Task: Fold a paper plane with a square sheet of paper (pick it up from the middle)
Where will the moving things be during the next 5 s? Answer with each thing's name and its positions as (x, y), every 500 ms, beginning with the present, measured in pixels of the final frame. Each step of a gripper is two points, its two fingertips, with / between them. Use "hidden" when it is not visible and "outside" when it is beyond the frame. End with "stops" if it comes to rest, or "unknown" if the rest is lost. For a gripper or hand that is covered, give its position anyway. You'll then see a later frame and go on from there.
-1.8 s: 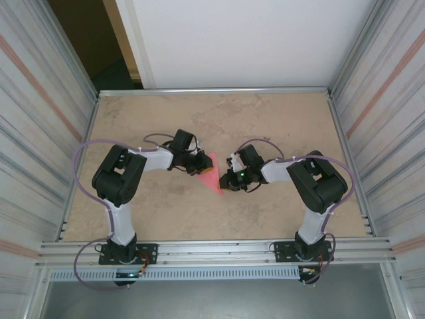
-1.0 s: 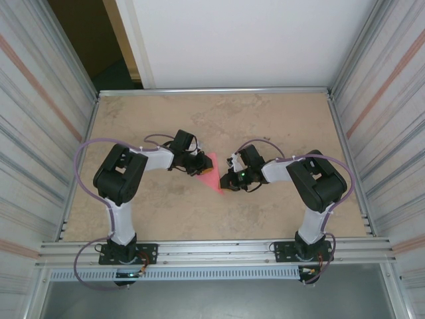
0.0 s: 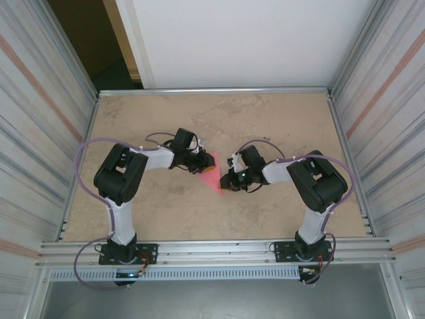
robot's right gripper: (219, 187)/(220, 187) (219, 187)/(220, 187) (218, 186)/(222, 187) (221, 179)/(224, 179) (212, 180)/(214, 181) (214, 182)/(216, 182) (215, 183)/(217, 183) (216, 184)/(218, 184) stops

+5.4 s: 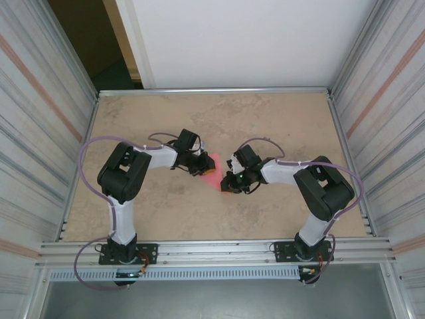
robot's right gripper: (221, 190)/(223, 190) (222, 191)/(224, 192) (220, 187)/(222, 187) (221, 188)/(223, 188) (221, 189)/(222, 189) (223, 192)/(224, 192) (219, 175)/(219, 175) (219, 182)/(220, 182) stops

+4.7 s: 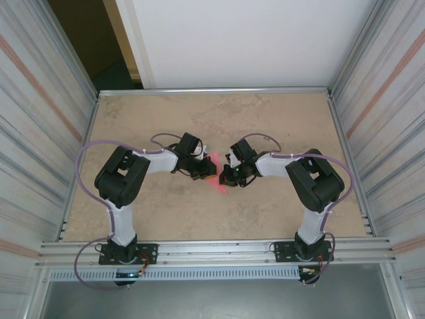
robot's left gripper: (216, 175)/(218, 174) (214, 174)/(216, 173) (207, 163)/(209, 161) (192, 146)/(194, 145) (210, 157)/(212, 157) (209, 164)/(210, 163) (209, 164)/(210, 163) (209, 164)/(210, 163) (209, 164)/(210, 163) (210, 160)/(213, 158) (193, 159)/(199, 154)
robot's right gripper: (220, 184)/(220, 184) (220, 184)/(220, 184) (220, 184)/(220, 184) (219, 183)/(219, 183) (220, 183)/(221, 184) (220, 181)/(220, 181) (214, 174)/(214, 174) (215, 176)/(215, 176) (225, 192)/(225, 192) (227, 184)/(232, 185) (219, 166)/(224, 167)

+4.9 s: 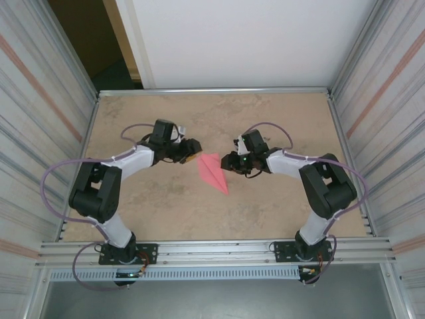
pink folded paper: (212, 171) (212, 170) (210, 156) (209, 139) (211, 136) (210, 134) (199, 138) (189, 145) (190, 147) (190, 149) (193, 155)
robot's left gripper: (196, 155)/(203, 150) (193, 162)/(199, 156) (201, 152)/(206, 147) (212, 149)/(216, 146) (214, 146)/(215, 145) (212, 148)/(213, 147) (203, 145)/(204, 145) (193, 155)/(194, 156) (192, 160)/(195, 162) (194, 162)/(197, 164) (198, 163)/(204, 166)
robot's right gripper: (221, 166)/(226, 168) (218, 164)/(218, 164) (218, 140)/(218, 141) (217, 133)/(218, 133) (219, 131)/(219, 131) (227, 132)/(232, 136) (244, 140)/(253, 145) (256, 147)/(266, 152) (256, 148)/(266, 154) stops

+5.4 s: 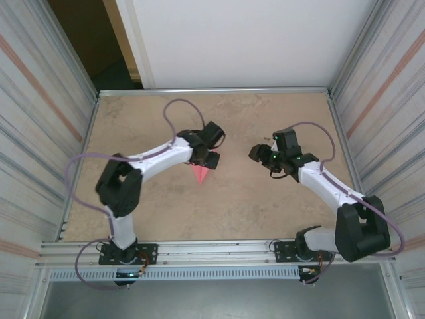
pink folded paper: (201, 162) (201, 161) (202, 161) (205, 162) (212, 164) (212, 161) (215, 163) (219, 164) (221, 158) (221, 157) (224, 163)
robot's left gripper: (200, 159)/(212, 163) (165, 171)/(180, 164) (160, 171)/(176, 163) (157, 170)/(172, 161) (160, 171)/(173, 160) (168, 169)/(179, 159) (195, 179)/(208, 176) (209, 178)/(217, 177) (214, 169)/(214, 169) (210, 161)/(210, 161) (217, 172)/(217, 172)
robot's right gripper: (251, 154)/(262, 160) (204, 153)/(217, 153) (200, 156)/(210, 154) (210, 157)/(214, 156) (221, 157)/(221, 157) (223, 156)/(223, 157) (226, 164)/(227, 165) (228, 165)/(229, 166) (226, 163)/(231, 166) (241, 153)/(248, 158) (249, 162)/(256, 167)

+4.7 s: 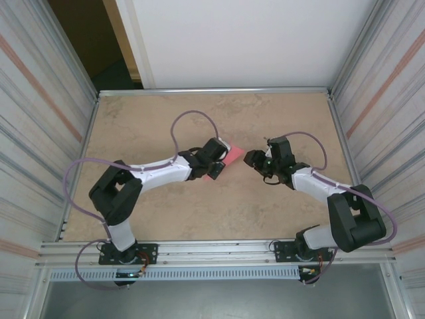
pink folded paper: (221, 158) (225, 166) (231, 168) (235, 169) (235, 169) (236, 169) (236, 169) (236, 169) (237, 170) (238, 170) (239, 172)
robot's left gripper: (215, 163)/(215, 163) (219, 173)/(219, 174) (225, 173)/(226, 174) (228, 174)/(229, 175) (229, 174)/(230, 175) (225, 175)/(231, 179) (217, 178)/(225, 188) (227, 176)/(231, 185) (229, 180)/(230, 183) (231, 182)/(231, 183) (230, 183)/(231, 184)
robot's right gripper: (245, 158)/(253, 163) (250, 163)/(256, 168) (248, 165)/(254, 169) (248, 169)/(254, 174) (246, 168)/(249, 171) (248, 170)/(249, 172) (248, 170)/(249, 172) (247, 170)/(249, 171) (247, 170)/(249, 172) (247, 167)/(254, 174) (255, 170)/(263, 176)

